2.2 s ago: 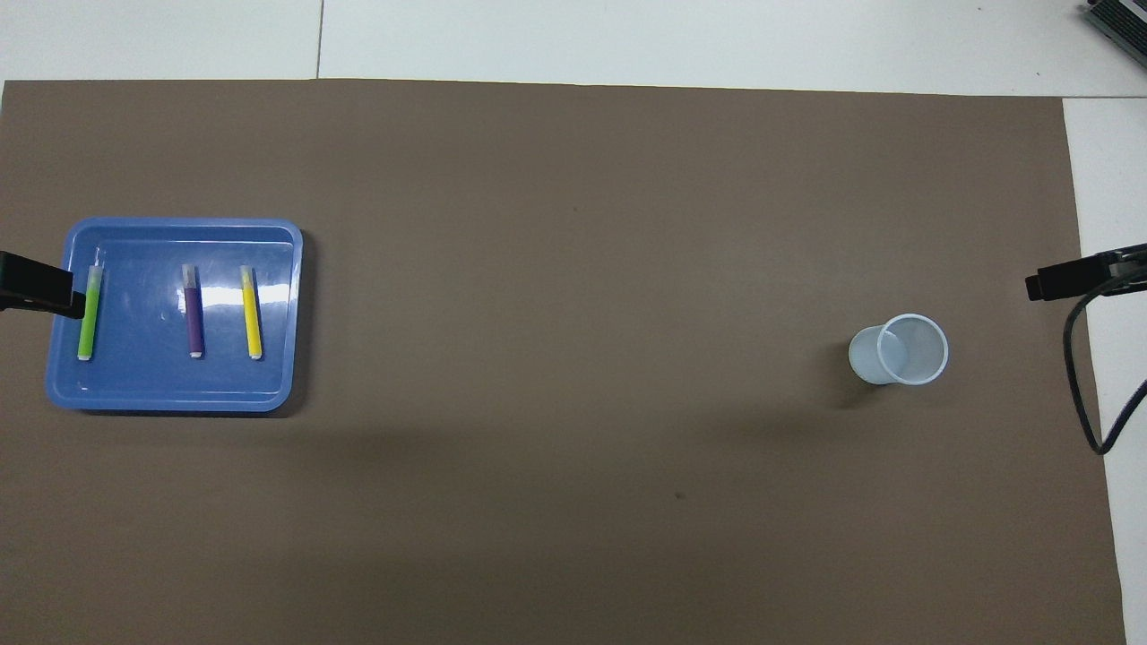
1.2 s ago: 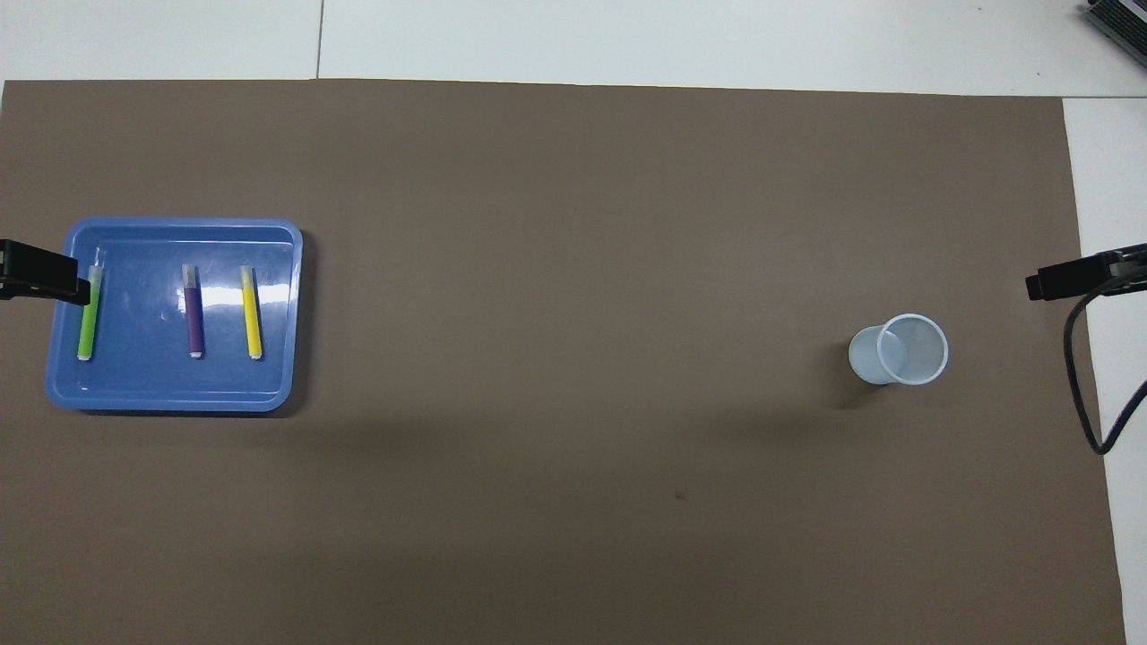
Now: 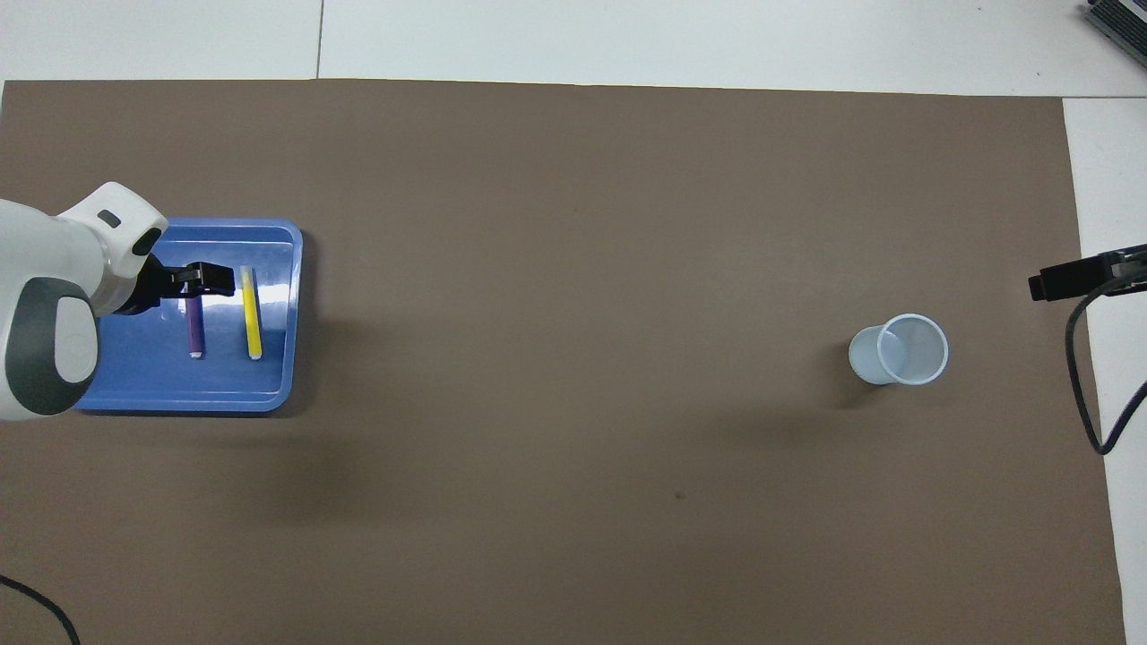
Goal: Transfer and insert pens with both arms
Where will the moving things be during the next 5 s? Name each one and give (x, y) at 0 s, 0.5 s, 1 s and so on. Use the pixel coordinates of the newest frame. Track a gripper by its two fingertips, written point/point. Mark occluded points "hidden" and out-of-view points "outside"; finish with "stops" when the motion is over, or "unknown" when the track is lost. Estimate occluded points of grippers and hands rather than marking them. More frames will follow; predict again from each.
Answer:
yellow pen: (251, 312) (251, 312) (251, 312) (248, 313) (224, 307) (232, 313) (296, 330) (431, 347) (544, 356) (615, 346) (631, 330)
robot's left gripper: (227, 286)/(158, 296) (277, 294)/(216, 310) (269, 295)/(219, 309) (251, 302)/(240, 305) (229, 293)/(218, 297) (201, 298)/(189, 305) (289, 309)/(279, 321) (424, 332)/(418, 347) (532, 344)/(531, 360) (597, 335)/(600, 351) (607, 325)/(611, 341)
robot's right gripper: (1137, 273)/(1042, 288) (1137, 273)/(1042, 288) (1144, 273)/(1047, 288) (1141, 273)/(1045, 288) (1139, 272)/(1043, 288) (1136, 272)/(1040, 288) (1081, 276)/(994, 290) (950, 290)/(877, 300) (814, 298)/(752, 306) (721, 313)/(662, 322) (689, 320)/(640, 328)

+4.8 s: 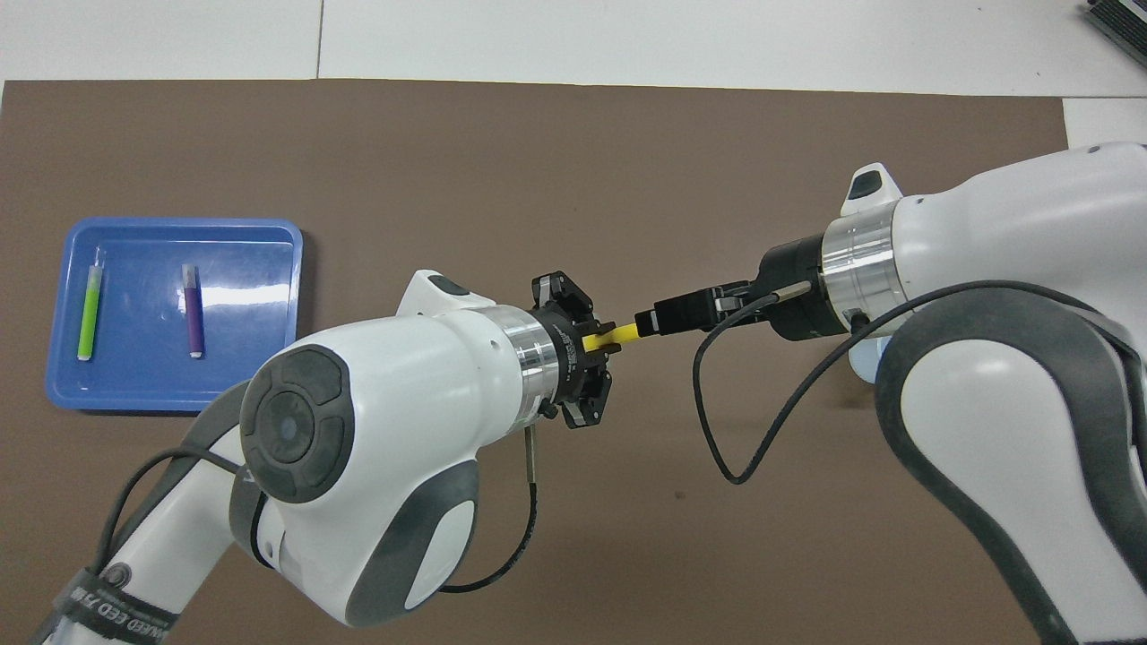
yellow pen: (631, 331) (633, 328) (633, 326) (633, 328) (664, 321) (748, 324) (838, 333) (903, 332) (916, 338) stops
robot's left gripper: (607, 327)/(611, 343) (608, 323)/(612, 338) (608, 322)/(612, 337) (607, 318)/(614, 341) (554, 278)/(564, 368) (420, 246)/(406, 336) (241, 254)/(195, 332) (132, 292)/(48, 322) (139, 290)/(58, 298) (187, 277)/(118, 280) (198, 291)/(133, 297)
robot's right gripper: (698, 317)/(644, 325) (673, 324)/(643, 329) (656, 326)/(642, 329) (657, 327)/(643, 329) (695, 318)/(684, 319) (782, 317)/(769, 321) (870, 326)/(855, 331) (938, 318)/(922, 324) (963, 317)/(948, 324) (950, 320)/(935, 326) (946, 328)/(932, 335)

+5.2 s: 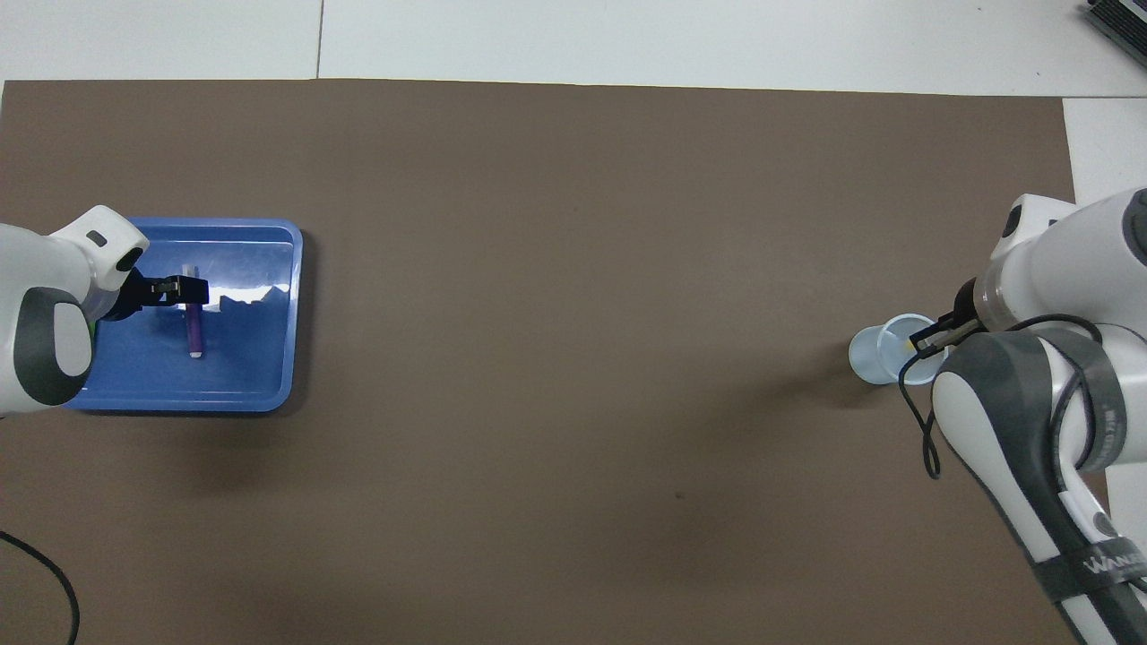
yellow pen: (910, 344) (905, 348) (897, 353) (892, 360) (896, 362) (898, 358) (898, 357) (898, 357) (898, 357) hidden hidden
purple pen: (192, 312) (191, 312) (184, 314) (182, 323) (245, 345) (374, 365) (534, 387) (614, 364) (653, 352) stops
robot's left gripper: (201, 294)/(139, 301) (196, 300)/(172, 303) (192, 301)/(181, 303) (182, 307)/(170, 312) (227, 329)/(215, 336) (373, 350)/(364, 362) (527, 368)/(522, 382) (593, 349)/(593, 364) (633, 342)/(636, 357) stops
robot's right gripper: (946, 332)/(932, 338) (940, 336)/(926, 342) (968, 327)/(914, 351) (982, 320)/(913, 351) (975, 320)/(905, 349) (900, 319)/(838, 341) (819, 321)/(764, 340) (753, 324)/(703, 341) (713, 324)/(661, 345) (687, 337)/(645, 355) (666, 347)/(654, 352)

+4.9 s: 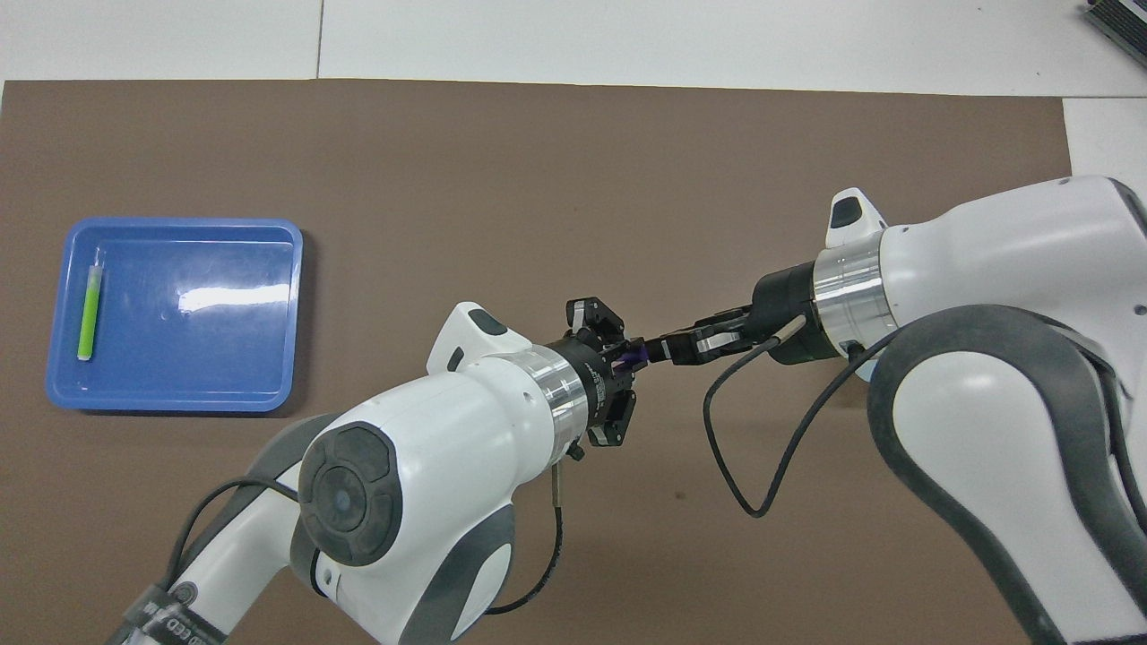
purple pen: (658, 353) (652, 355) (653, 357) (732, 345) (814, 334) (878, 329) (901, 332) (905, 336) (898, 339) (892, 341) (892, 350)
robot's left gripper: (636, 341)/(639, 357) (635, 336)/(639, 362) (546, 288)/(549, 374) (366, 303)/(322, 376) (207, 316)/(132, 353) (122, 317)/(36, 325) (118, 297)/(37, 288) (122, 296)/(49, 288) (137, 296)/(68, 288) stops
robot's right gripper: (665, 347)/(654, 351) (665, 349)/(654, 354) (677, 352)/(665, 357) (751, 339)/(738, 345) (855, 324)/(842, 331) (912, 315)/(897, 322) (940, 316)/(926, 323) (942, 321)/(927, 328) (935, 324)/(921, 331) (928, 326)/(915, 333) (950, 318)/(901, 342)

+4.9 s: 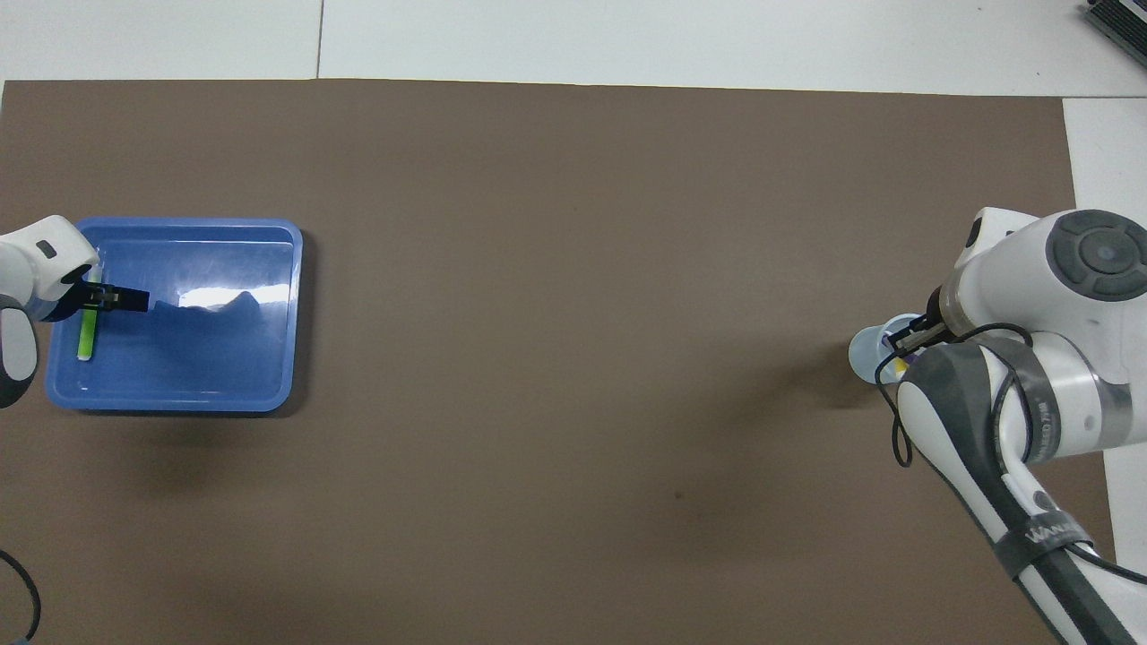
green pen: (90, 314) (90, 314) (90, 314) (90, 314) (91, 314) (94, 314) (97, 314) (105, 312) (115, 306) (121, 297) (161, 293)
robot's left gripper: (136, 300)/(67, 294) (139, 304)/(71, 299) (141, 306)/(74, 302) (142, 308)/(74, 304) (145, 309)/(77, 305) (143, 309)/(82, 307) (138, 309)/(83, 306) (127, 307)/(93, 307) (119, 305)/(107, 305) (126, 292)/(113, 295) (155, 282)/(143, 289)
robot's right gripper: (943, 321)/(905, 340) (962, 313)/(896, 345) (991, 313)/(917, 347) (965, 316)/(891, 348) (920, 316)/(851, 344) (896, 313)/(829, 340) (881, 310)/(814, 339) (880, 310)/(814, 339) (880, 311)/(814, 340) (879, 311)/(813, 340) (865, 311)/(800, 341)

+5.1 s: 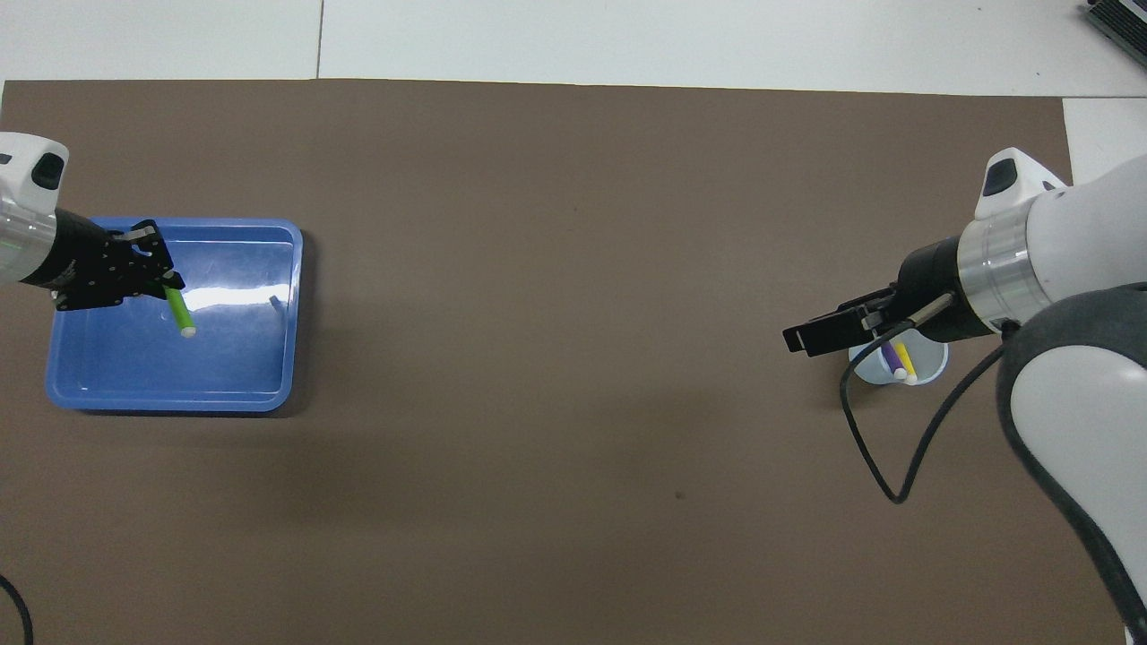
green pen: (170, 292) (285, 288) (393, 288) (513, 295) (571, 306) (584, 309) (587, 308) (598, 317) stops
robot's left gripper: (173, 280)/(161, 288) (285, 274)/(276, 286) (389, 277)/(385, 292) (506, 292)/(506, 309) (562, 302)/(564, 318) (565, 302)/(567, 319) (570, 300)/(572, 317) (582, 309)/(584, 327) (582, 311)/(584, 328) (582, 311)/(584, 328) (582, 293)/(588, 353)
robot's right gripper: (857, 311)/(793, 339) (790, 310)/(725, 325) (724, 312)/(661, 321) (656, 317)/(595, 322) (631, 317)/(577, 322) (608, 320)/(592, 321) (596, 327)/(592, 328) (627, 310)/(581, 313) (610, 310)/(595, 311) stops

